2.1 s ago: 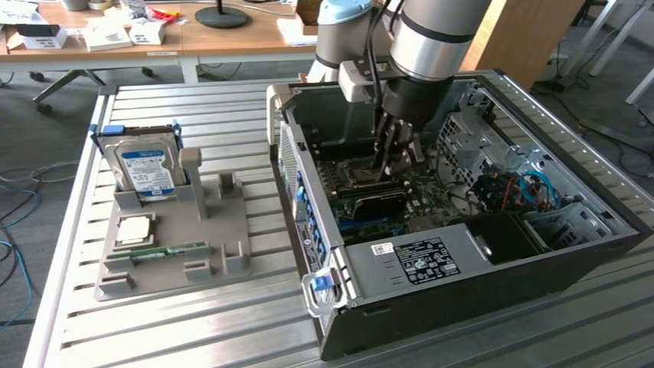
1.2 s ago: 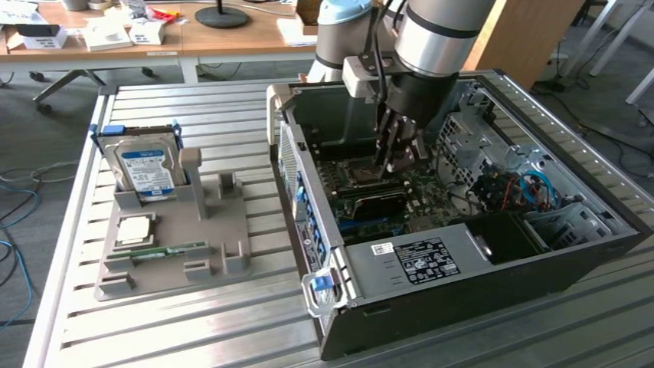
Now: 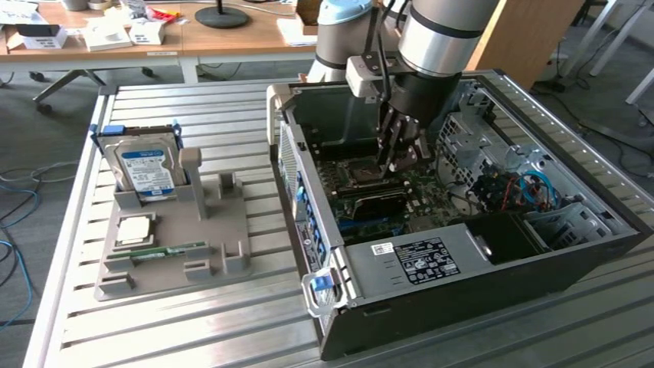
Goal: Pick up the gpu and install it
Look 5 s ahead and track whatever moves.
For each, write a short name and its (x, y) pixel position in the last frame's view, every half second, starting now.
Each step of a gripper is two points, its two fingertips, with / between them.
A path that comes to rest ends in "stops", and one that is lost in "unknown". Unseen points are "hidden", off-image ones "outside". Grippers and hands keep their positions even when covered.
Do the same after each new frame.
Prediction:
gripper: (383, 165)/(389, 177) (383, 165)/(389, 177) (385, 170)/(386, 172) (386, 170)/(386, 171) (385, 171)/(385, 171) (376, 173)/(376, 174) (374, 178)/(374, 178) (373, 182)/(373, 182) (372, 185)/(372, 186) stops

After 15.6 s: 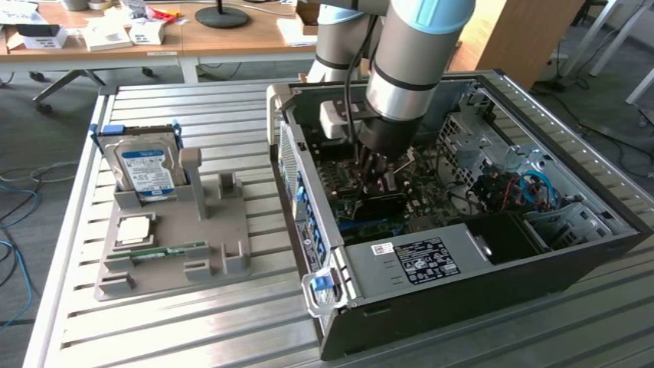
gripper: (364, 196)/(364, 197) (362, 197)/(362, 198) (360, 198)/(360, 198) (360, 198)/(360, 198) (360, 198)/(360, 198) (360, 198)/(360, 198) (360, 196)/(360, 196) (362, 191)/(362, 192) (363, 186)/(363, 186) stops

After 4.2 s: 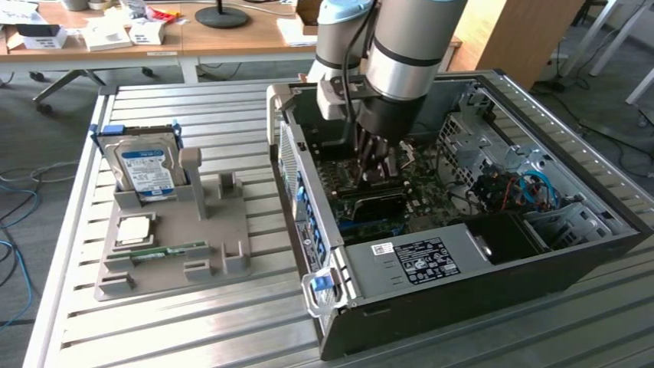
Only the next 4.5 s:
gripper: (364, 183)/(364, 183) (364, 181)/(364, 181) (367, 181)/(367, 181) (373, 180)/(373, 180) (376, 179)/(376, 180) (376, 179)/(376, 180) (376, 179)/(376, 180) (376, 179)/(376, 179) (377, 174)/(377, 174) (378, 170)/(378, 170)

